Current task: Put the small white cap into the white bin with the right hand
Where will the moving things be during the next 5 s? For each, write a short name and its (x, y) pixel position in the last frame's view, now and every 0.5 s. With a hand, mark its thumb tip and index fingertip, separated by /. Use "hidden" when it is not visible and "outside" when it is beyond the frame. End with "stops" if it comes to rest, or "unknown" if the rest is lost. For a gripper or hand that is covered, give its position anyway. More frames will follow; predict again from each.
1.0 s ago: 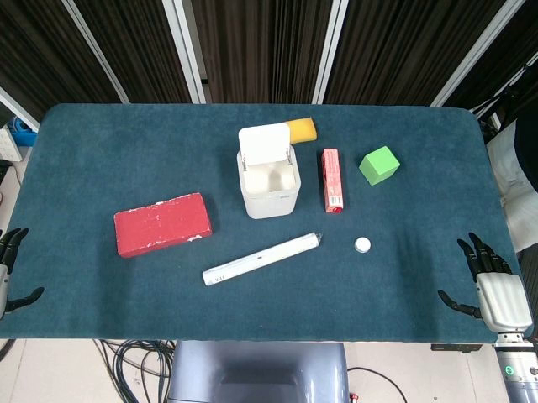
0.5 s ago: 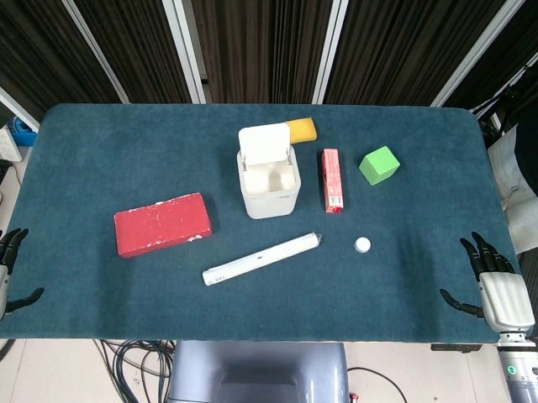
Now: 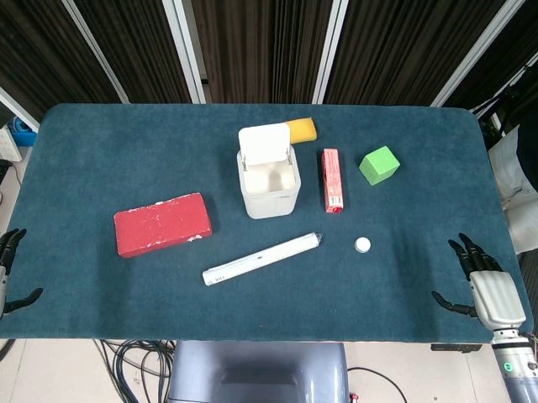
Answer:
small white cap: (362, 244) (362, 244) (362, 244) (362, 244) (362, 244) (361, 242) (359, 217) (322, 177) (296, 167) hidden hidden
right robot hand: (433, 292)/(449, 241) (393, 264)/(393, 222) (375, 255)/(377, 225) (367, 254)/(370, 231) (361, 254)/(367, 237) (356, 248)/(367, 234) (354, 225)/(366, 211) (317, 185)/(328, 169) (290, 176)/(301, 160) (288, 183)/(293, 149) (313, 190)/(316, 147)

